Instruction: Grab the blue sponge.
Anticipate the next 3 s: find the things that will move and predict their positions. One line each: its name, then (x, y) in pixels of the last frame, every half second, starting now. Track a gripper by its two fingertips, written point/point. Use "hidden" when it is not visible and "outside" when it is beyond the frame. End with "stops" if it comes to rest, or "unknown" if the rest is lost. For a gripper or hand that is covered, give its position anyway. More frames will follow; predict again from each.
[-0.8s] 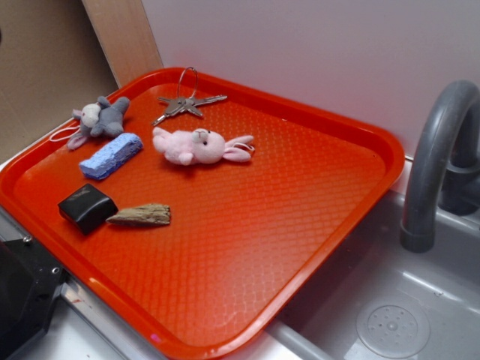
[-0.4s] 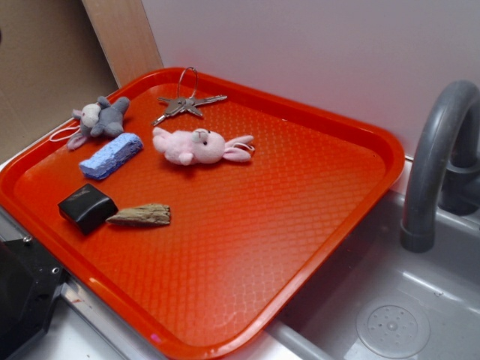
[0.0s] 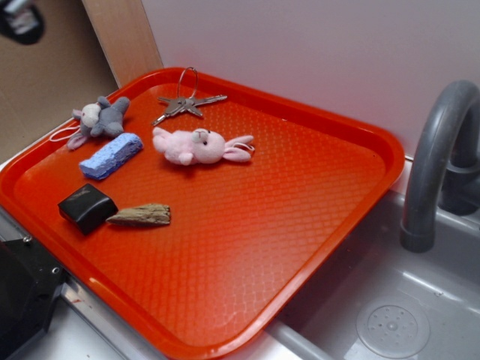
blue sponge: (111, 156) (111, 156) (111, 156) (112, 155) (105, 155) (114, 90) (119, 52)
robot's right gripper: outside/(28, 34) (44, 26)/(85, 42) (64, 107)/(99, 128) (108, 142)/(141, 158) (106, 143)/(124, 156) (106, 96)/(124, 108) (124, 9)/(146, 19)

